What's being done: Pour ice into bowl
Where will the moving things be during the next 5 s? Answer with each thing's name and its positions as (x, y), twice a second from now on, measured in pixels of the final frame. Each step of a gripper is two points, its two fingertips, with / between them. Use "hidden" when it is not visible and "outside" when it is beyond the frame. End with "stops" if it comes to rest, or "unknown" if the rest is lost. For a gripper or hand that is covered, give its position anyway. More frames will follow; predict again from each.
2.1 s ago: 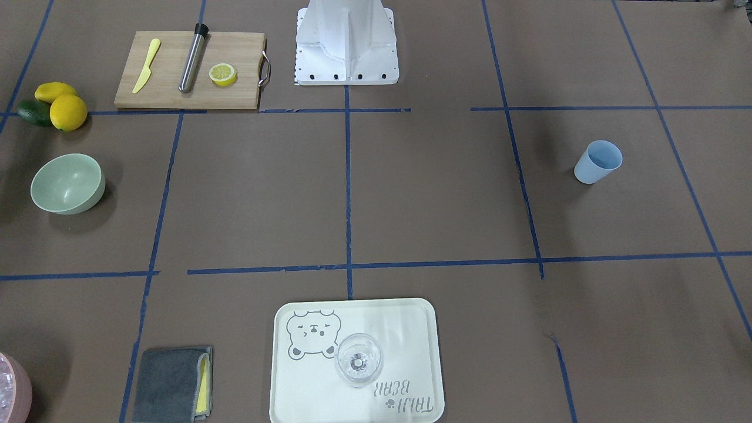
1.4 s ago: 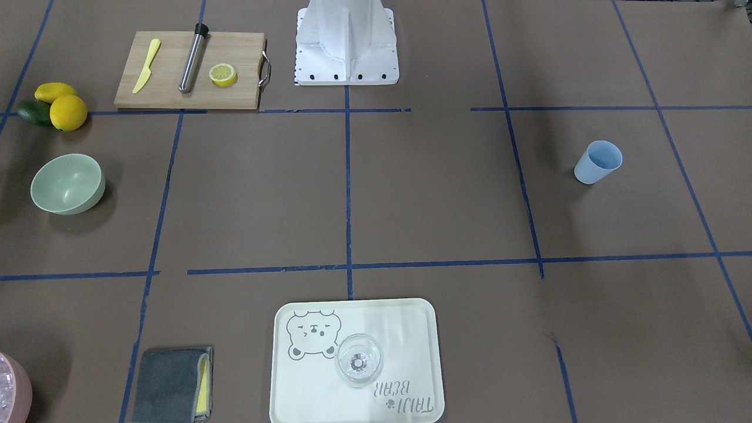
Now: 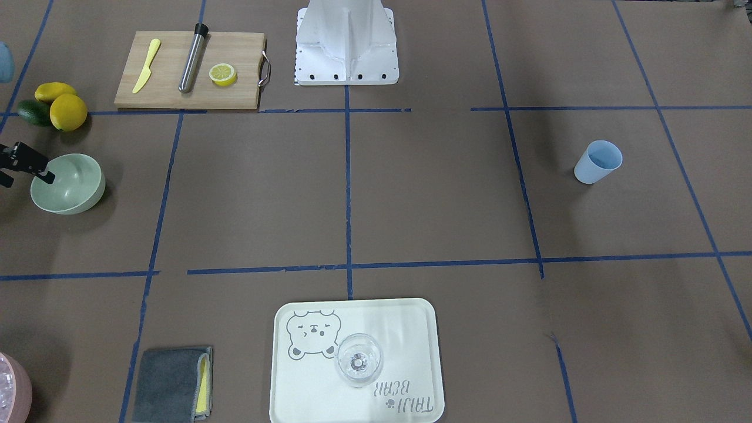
light green bowl: (68, 183) (68, 183) (102, 180) (178, 177) (292, 174) (406, 172) (408, 175) stops
robot's left gripper: outside outside outside outside outside/(738, 149) (748, 172)/(706, 152) (721, 175)/(679, 151) (649, 181)/(609, 162) (610, 156)/(571, 147) (611, 139)/(573, 135) (620, 138)/(582, 136)
robot's right gripper: (53, 179)/(14, 183) (64, 188)/(35, 190) (70, 190)/(68, 190) (166, 181)/(165, 181) (328, 165)/(326, 165) (381, 168)/(379, 167) (389, 174)/(378, 172) (384, 167)/(347, 161) (349, 166)/(313, 160) (344, 168)/(309, 163) (343, 169)/(307, 163)

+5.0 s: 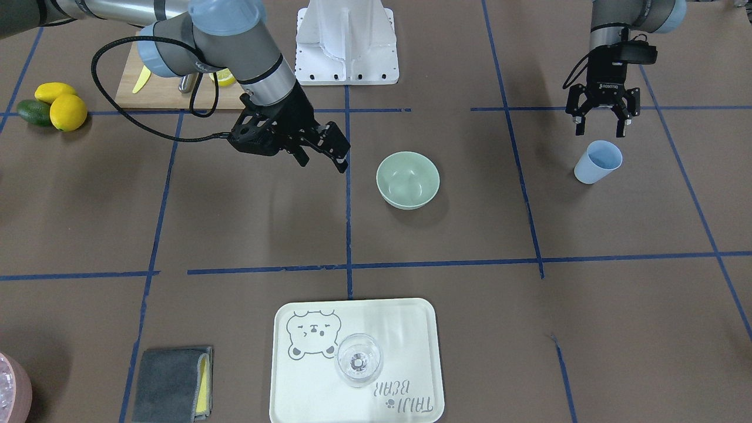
light blue cup: (598, 162) (598, 162) (598, 162) (599, 163) (605, 165) (607, 165) (608, 166) (610, 166) (612, 168) (575, 171) (533, 170)
robot's left gripper: (620, 138)/(582, 136) (621, 139)/(584, 138) (616, 146)/(579, 146) (609, 155)/(573, 154) (623, 163)/(586, 165) (625, 168)/(589, 171) (621, 173)/(586, 176) (621, 177)/(586, 181) (620, 183)/(592, 186) (596, 189)/(567, 188) (531, 188)/(498, 183)
robot's right gripper: (343, 169)/(307, 163) (343, 168)/(307, 163) (341, 169)/(306, 163) (342, 168)/(306, 162) (340, 169)/(304, 163) (338, 170)/(302, 165) (337, 172)/(301, 166) (337, 172)/(301, 166) (337, 172)/(301, 166) (335, 172)/(300, 166) (329, 175)/(293, 169)

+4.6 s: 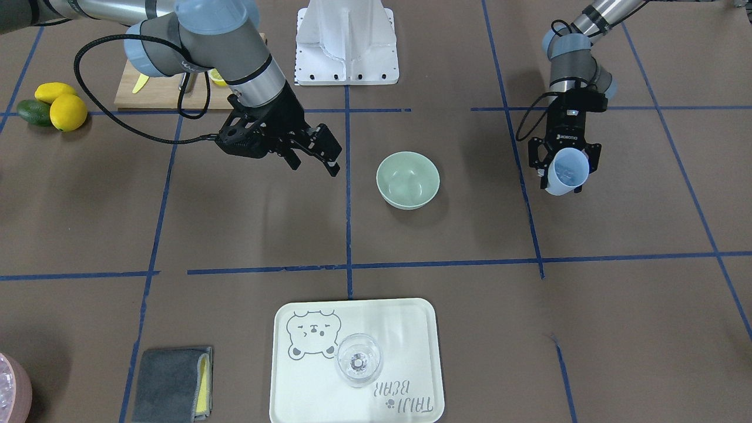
light blue cup: (568, 172) (524, 170) (481, 168) (465, 169) (458, 171) (450, 172) (448, 167) (454, 163) (466, 160) (501, 159) (569, 155)
robot's left gripper: (582, 192)/(552, 189) (522, 186)/(489, 182) (493, 190)/(466, 190) (471, 191)/(456, 193) (454, 192)/(457, 192) (449, 189)/(460, 190) (448, 182)/(460, 184) (461, 176)/(458, 180) (485, 178)/(461, 182) (516, 179)/(484, 183) (586, 172)/(555, 178)
robot's right gripper: (335, 172)/(299, 166) (326, 175)/(290, 169) (315, 178)/(280, 171) (307, 182)/(272, 175) (300, 179)/(266, 172) (292, 179)/(258, 172) (286, 183)/(253, 175) (285, 183)/(252, 175) (280, 185)/(246, 177) (276, 187)/(243, 179) (269, 191)/(237, 182)

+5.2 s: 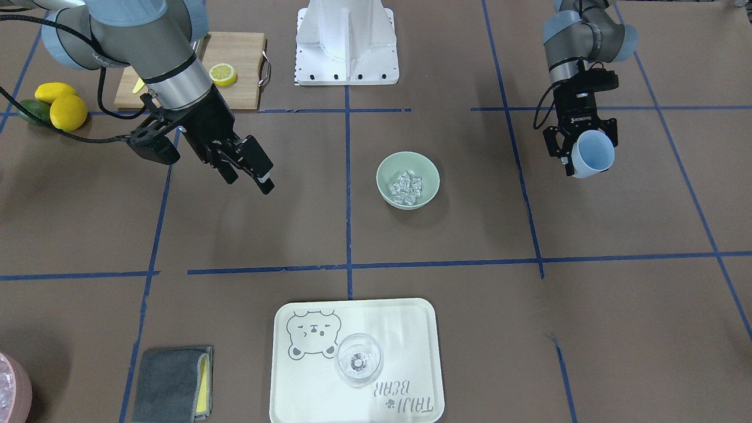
light blue cup: (592, 154) (622, 161) (620, 167) (617, 170) (618, 170) (618, 170) (618, 170) (618, 169) stops
robot's left gripper: (602, 172)/(571, 176) (633, 178)/(605, 181) (633, 183)/(605, 186) (625, 188)/(597, 190) (627, 187)/(600, 190) (633, 183)/(594, 186) (639, 178)/(600, 179) (627, 171)/(588, 166) (628, 158)/(589, 149) (639, 141)/(603, 126) (680, 143)/(642, 126)
robot's right gripper: (269, 191)/(236, 181) (270, 185)/(237, 177) (270, 183)/(237, 175) (269, 183)/(236, 175) (270, 182)/(236, 174) (271, 181)/(238, 174) (273, 180)/(240, 173) (274, 172)/(240, 165) (274, 169)/(240, 162) (286, 158)/(252, 152) (329, 137)/(294, 132)

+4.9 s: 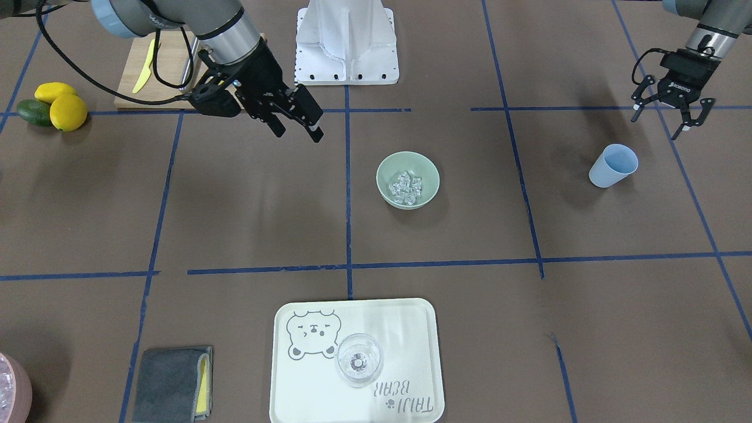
light green bowl: (408, 180) (408, 180) (407, 180) (406, 180) (406, 180) (349, 175) (279, 170) (217, 167) (172, 172) (126, 176) (91, 181)
ice cubes: (405, 188) (405, 188) (405, 188) (404, 188) (403, 188) (350, 184) (284, 179) (226, 176) (182, 180) (139, 183) (105, 187)
robot's left gripper: (670, 139)/(633, 123) (703, 166)/(662, 148) (724, 186)/(679, 167) (731, 193)/(686, 172) (732, 193)/(686, 173) (731, 192)/(686, 174) (730, 196)/(685, 182) (724, 212)/(678, 203) (716, 205)/(673, 197) (718, 199)/(676, 190) (718, 198)/(676, 189)
robot's right gripper: (317, 140)/(283, 135) (361, 151)/(325, 145) (392, 181)/(357, 171) (394, 178)/(361, 168) (384, 177)/(371, 172) (375, 172)/(374, 172) (289, 161)/(287, 161) (182, 165)/(180, 164) (124, 168)/(122, 168) (82, 171)/(80, 171) (66, 185)/(64, 185)

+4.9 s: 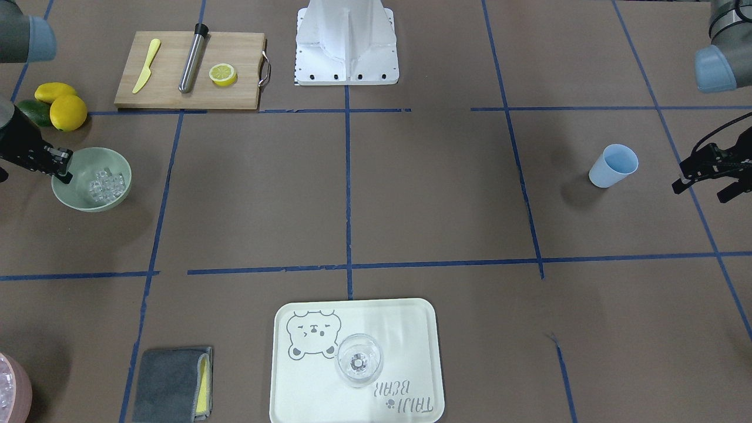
robot's left gripper: (718, 198)/(676, 190) (718, 197)/(676, 188) (719, 196)/(676, 187) (720, 192)/(678, 184) (721, 184)/(681, 175) (723, 182)/(683, 173) outside outside outside outside outside
robot's right gripper: (68, 183)/(66, 183) (67, 187)/(61, 186) (67, 187)/(52, 186) (16, 185)/outside outside outside outside outside outside outside outside

